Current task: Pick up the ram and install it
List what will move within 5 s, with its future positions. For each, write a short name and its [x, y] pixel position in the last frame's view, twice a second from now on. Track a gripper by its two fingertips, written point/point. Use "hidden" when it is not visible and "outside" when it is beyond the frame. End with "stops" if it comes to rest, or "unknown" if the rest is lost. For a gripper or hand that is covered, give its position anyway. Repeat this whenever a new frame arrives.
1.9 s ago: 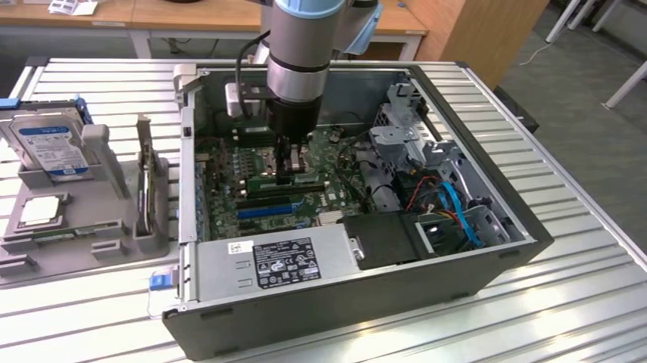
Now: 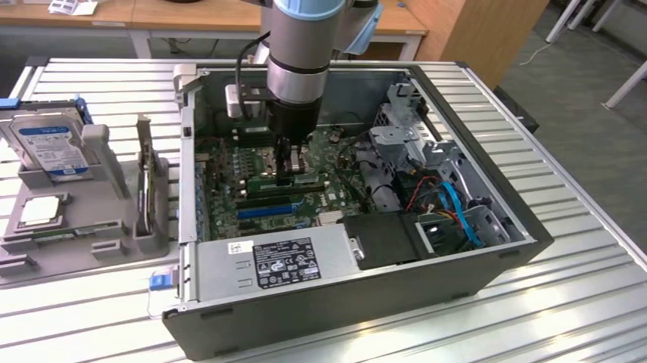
gripper: [281, 184]/[281, 185] [281, 184]/[281, 185] [280, 183]/[281, 187] [280, 180]/[282, 189] [280, 177]/[282, 186] [280, 173]/[283, 182] [281, 173]/[283, 182] [281, 172]/[283, 181] [282, 162]/[284, 172] [283, 153]/[285, 162] [283, 152]/[285, 162]

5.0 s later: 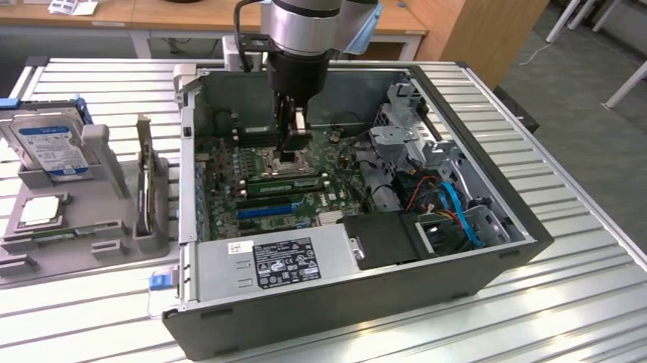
gripper: [283, 152]/[285, 162] [283, 152]/[285, 162] [283, 152]/[285, 162] [283, 155]/[284, 159] [284, 157]/[284, 157] [284, 157]/[284, 157] [284, 157]/[284, 157] [287, 156]/[287, 157] [301, 155]/[301, 155] [315, 154]/[315, 154] [317, 155]/[318, 156]

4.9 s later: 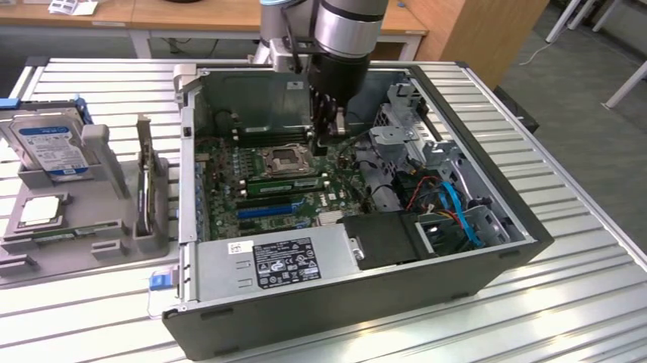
gripper: [318, 154]/[318, 155] [317, 159]/[317, 159] [317, 162]/[317, 162] [317, 165]/[317, 165] [318, 166]/[318, 166] [322, 166]/[322, 166] [321, 169]/[321, 169] [321, 173]/[321, 173] stops

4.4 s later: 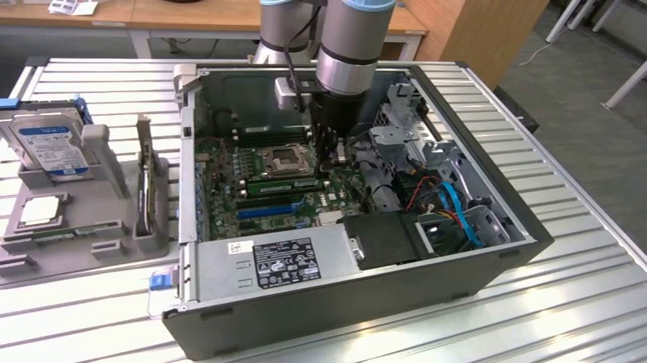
gripper: [320, 178]/[320, 179] [319, 175]/[319, 175] [318, 175]/[318, 175] [318, 178]/[318, 179] [318, 179]/[318, 179] [317, 180]/[318, 180] [318, 178]/[318, 178] [315, 177]/[315, 177] [304, 178]/[304, 178] [292, 179]/[292, 179] [281, 180]/[281, 180]

